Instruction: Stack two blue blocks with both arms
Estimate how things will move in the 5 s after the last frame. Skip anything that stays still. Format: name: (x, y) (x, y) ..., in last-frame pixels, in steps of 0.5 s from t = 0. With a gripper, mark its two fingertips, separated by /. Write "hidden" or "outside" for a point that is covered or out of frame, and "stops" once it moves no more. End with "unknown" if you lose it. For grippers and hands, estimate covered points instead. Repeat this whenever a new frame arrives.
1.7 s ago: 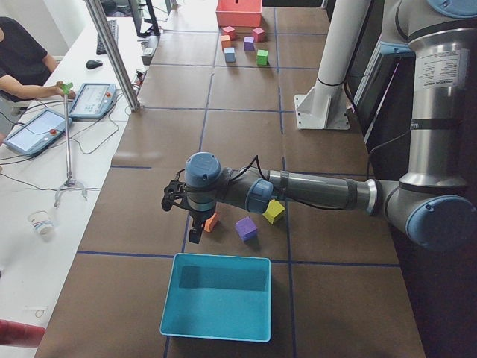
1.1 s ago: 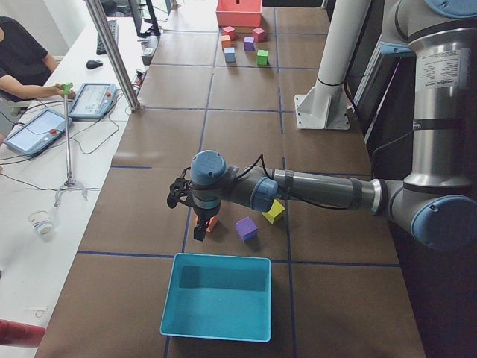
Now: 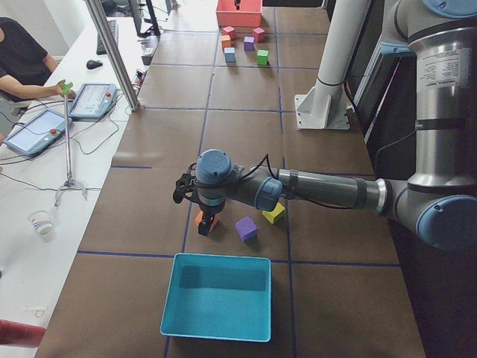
light blue block: (230, 54) (230, 54) (230, 54) (230, 54) (230, 54) (225, 69) (220, 87) (222, 96) (224, 103) stops
robot's left gripper: (207, 231)/(216, 207) (206, 228)/(216, 204) (206, 225)/(215, 201) (205, 224)/(215, 200) (205, 222)/(215, 199) (205, 222)/(215, 199) (205, 222)/(215, 199) (206, 221)/(216, 197) (207, 220)/(217, 196) (207, 220)/(217, 196) (209, 203)/(220, 183)
robot's right gripper: (238, 13)/(236, 9) (230, 36)/(228, 30) (227, 54)/(226, 47) (229, 58)/(228, 51) (230, 61)/(230, 56) (224, 72)/(224, 67) (220, 97)/(221, 92) (222, 107)/(223, 102) (225, 112)/(226, 106) (225, 112)/(227, 103) (222, 91)/(225, 82)

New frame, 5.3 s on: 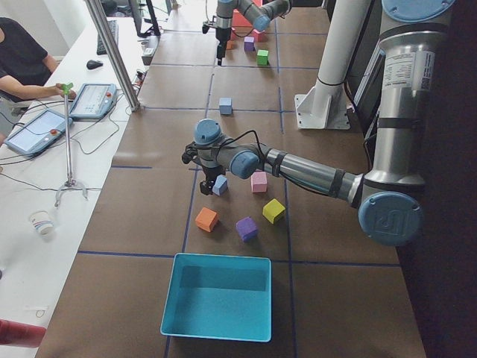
light blue block: (218, 185) (218, 185) (218, 185) (218, 179) (218, 166) (218, 154) (221, 128) (224, 102) (225, 95) stops
robot's left gripper: (210, 193)/(222, 176) (210, 186)/(223, 173) (211, 189)/(225, 175) (209, 191)/(222, 177) (210, 192)/(221, 181) (213, 162)/(218, 154) (222, 114)/(225, 107) (223, 101)/(225, 94) stops
robot's right gripper: (220, 67)/(223, 59) (223, 48)/(224, 41) stops

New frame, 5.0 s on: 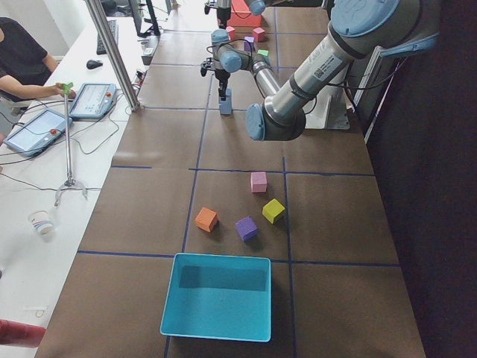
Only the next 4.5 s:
robot's left gripper: (223, 101)/(225, 95) (224, 102)/(225, 96) (225, 103)/(226, 95) (223, 100)/(226, 89) (216, 95)/(220, 83) (210, 134)/(219, 120) (200, 196)/(212, 177) (209, 225)/(217, 202) (216, 238)/(222, 214) (218, 243)/(223, 218)
robot's right gripper: (222, 46)/(224, 38) (222, 46)/(224, 38) (222, 46)/(224, 39) (223, 46)/(224, 39) (222, 44)/(224, 37) (222, 31)/(222, 24) (224, 17)/(223, 11) (227, 12)/(225, 6) stops

